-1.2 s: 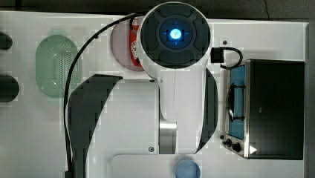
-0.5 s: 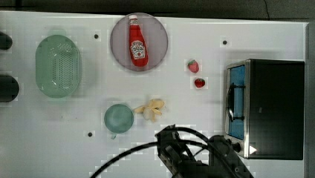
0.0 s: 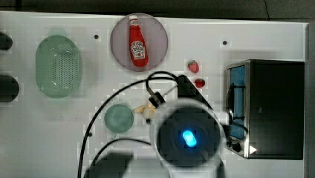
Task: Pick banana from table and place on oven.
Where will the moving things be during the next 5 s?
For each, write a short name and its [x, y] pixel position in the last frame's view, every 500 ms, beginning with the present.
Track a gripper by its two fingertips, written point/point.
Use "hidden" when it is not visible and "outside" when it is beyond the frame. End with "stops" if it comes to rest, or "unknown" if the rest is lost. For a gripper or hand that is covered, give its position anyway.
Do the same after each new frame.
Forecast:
peeled toy banana: [151, 109] [151, 109] [151, 109] hidden hidden hidden hidden [209, 95] [239, 106] hidden hidden
gripper: [182, 132]/[162, 105] [172, 124]/[156, 105] [168, 113]/[154, 97] [160, 125]/[146, 110] [152, 114]/[146, 108] [154, 106]/[148, 100] [159, 99]/[151, 90] [197, 102]/[189, 90] [247, 111]/[239, 101] [292, 122]/[283, 114] [285, 126]/[272, 118]

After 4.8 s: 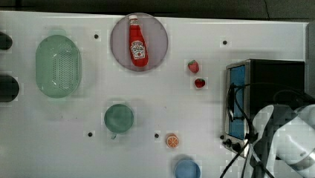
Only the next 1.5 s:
gripper: [285, 129]/[275, 122] [292, 123]/[269, 110] [306, 121]/[279, 106] [303, 115]/[272, 94]

